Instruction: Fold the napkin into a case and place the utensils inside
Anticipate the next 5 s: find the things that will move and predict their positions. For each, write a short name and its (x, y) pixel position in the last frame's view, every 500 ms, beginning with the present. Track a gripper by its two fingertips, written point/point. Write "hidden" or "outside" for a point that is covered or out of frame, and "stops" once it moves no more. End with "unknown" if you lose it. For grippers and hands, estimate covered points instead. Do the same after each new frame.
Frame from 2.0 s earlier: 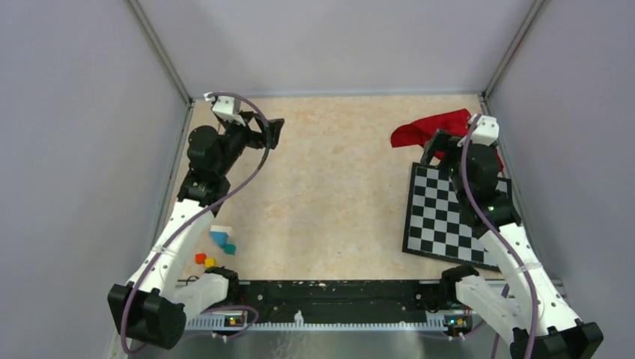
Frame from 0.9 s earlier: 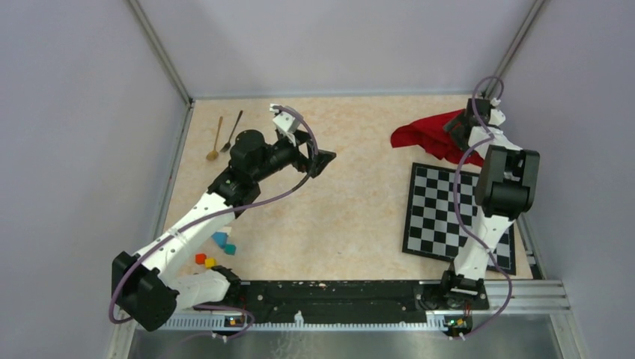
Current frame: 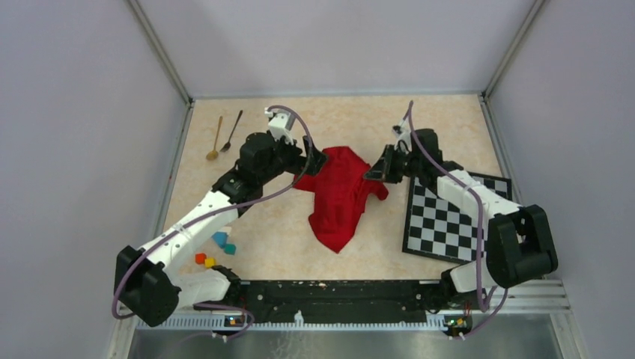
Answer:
red cloth napkin: (339, 194) (342, 216) (346, 210) (346, 210) (346, 210) (345, 206) (336, 195) (328, 190) (340, 191) (336, 177) (333, 167)
robot's left gripper: (303, 151)/(328, 157) (308, 225)/(330, 228) (312, 257)/(334, 272) (308, 256)/(333, 271) (304, 257)/(327, 272) (320, 256)/(323, 257) (310, 205)/(310, 205) (264, 166)/(264, 166) (250, 113)/(250, 113) (254, 127)/(274, 125) (272, 161)/(295, 157)
robot's right gripper: (364, 176)/(364, 176) (371, 196)/(391, 198) (381, 188)/(400, 192) (373, 173)/(389, 177) (385, 176)/(385, 176) (384, 175)/(384, 175) (386, 133)/(386, 133) (415, 146)/(415, 146) (404, 110)/(404, 110) (376, 110)/(390, 113) (347, 177)/(363, 175)

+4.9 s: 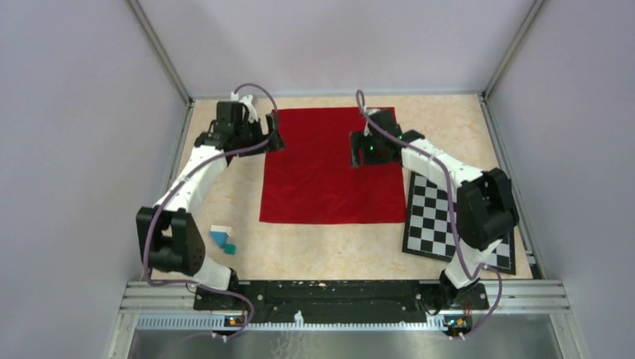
robot's left gripper: (261, 150)/(285, 145) (280, 203)/(303, 198) (262, 218)/(286, 210) (255, 213)/(279, 202) (256, 208)/(280, 197) (256, 208)/(280, 198) (251, 207)/(276, 195) (246, 219)/(269, 204) (247, 234)/(258, 225) (246, 236)/(258, 227) (255, 228)/(257, 226)
robot's right gripper: (353, 163)/(370, 161) (351, 196)/(367, 195) (345, 215)/(360, 212) (361, 211)/(379, 216) (394, 222)/(401, 227) (393, 225)/(400, 230) (390, 227)/(399, 233) (392, 228)/(392, 228) stops

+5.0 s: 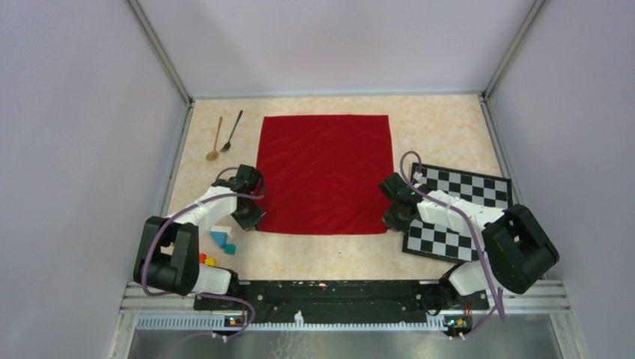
red cloth napkin: (324, 176) (325, 177) (318, 196) (304, 204) (325, 194) (321, 179) (321, 187) (321, 195) (321, 198) stops
robot's left gripper: (255, 227)/(256, 227) (254, 206)/(254, 206) (222, 165)/(222, 165) (223, 108)/(223, 108) (263, 121)/(263, 121) (265, 135)/(265, 135) (263, 194)/(263, 194) (255, 205)/(255, 205) (254, 214)/(254, 214) (250, 209)/(250, 209) (252, 220)/(252, 220)
robot's right gripper: (389, 226)/(389, 226) (390, 218)/(390, 218) (406, 182)/(406, 182) (395, 135)/(395, 135) (382, 128)/(382, 128) (374, 140)/(374, 140) (381, 179)/(381, 179) (384, 205)/(384, 205) (384, 217)/(384, 217) (382, 210)/(382, 210) (382, 222)/(382, 222)

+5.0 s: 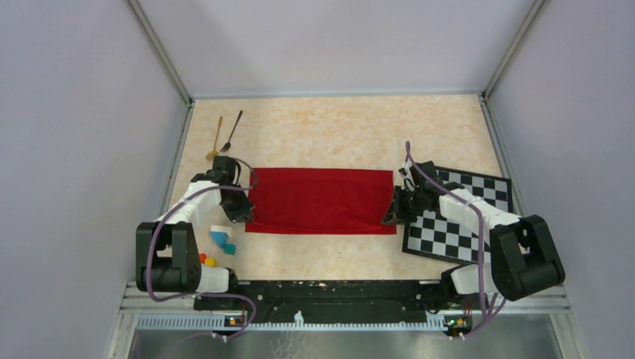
robot's left gripper: (252, 219)/(252, 219) (251, 221)/(251, 221) (248, 222)/(251, 221) (241, 207)/(261, 194) (256, 210)/(275, 198) (257, 206)/(276, 195) (257, 205)/(276, 193) (257, 204)/(276, 193) (267, 207)/(287, 196) (282, 209)/(304, 201) (358, 224)/(374, 228)
robot's right gripper: (382, 222)/(382, 222) (382, 222)/(382, 222) (380, 224)/(382, 224) (377, 210)/(390, 213) (382, 220)/(395, 224) (387, 224)/(391, 225) (393, 219)/(393, 219) (396, 216)/(397, 216) (391, 214)/(399, 215) (374, 228)/(384, 229) (388, 227)/(389, 228)

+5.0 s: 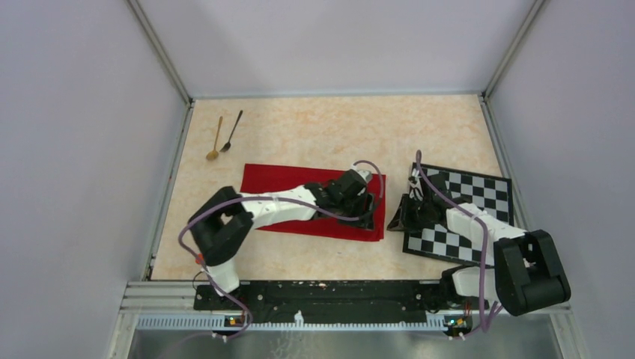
robot's left gripper: (357, 224)/(373, 227) (373, 226)/(387, 229) (340, 207)/(362, 209) (331, 203)/(353, 204) (330, 205)/(351, 206) (329, 205)/(350, 206) (327, 205)/(348, 206) (326, 205)/(348, 205) (285, 207)/(309, 200) (249, 218)/(271, 203) (247, 218)/(270, 203)
robot's right gripper: (388, 227)/(389, 228) (387, 224)/(389, 225) (379, 184)/(384, 187) (382, 185)/(386, 187) (383, 181)/(383, 181) (384, 174)/(384, 174) (382, 171)/(382, 171) (384, 164)/(384, 164) (380, 173)/(392, 176) (381, 215)/(397, 216) (389, 216)/(390, 216)

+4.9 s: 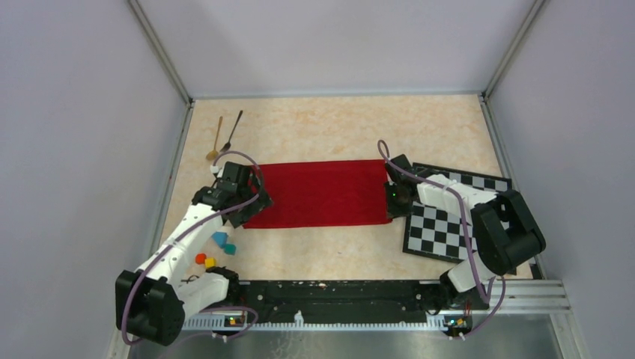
robot's left gripper: (248, 218)/(270, 203) (244, 230)/(264, 215) (247, 222)/(261, 209) (253, 219)/(262, 209) (252, 180)/(267, 164) (256, 171)/(267, 156) (255, 166)/(269, 152) (254, 171)/(271, 158) (268, 145)/(290, 143) (273, 156)/(295, 158) (274, 159)/(296, 161)
robot's right gripper: (388, 216)/(391, 216) (389, 215)/(389, 215) (392, 209)/(402, 208) (387, 214)/(387, 214) (362, 165)/(371, 167) (371, 163)/(373, 164) (376, 155)/(382, 157) (372, 164)/(388, 167) (370, 182)/(392, 180) (374, 192)/(393, 189) (377, 189)/(386, 188)

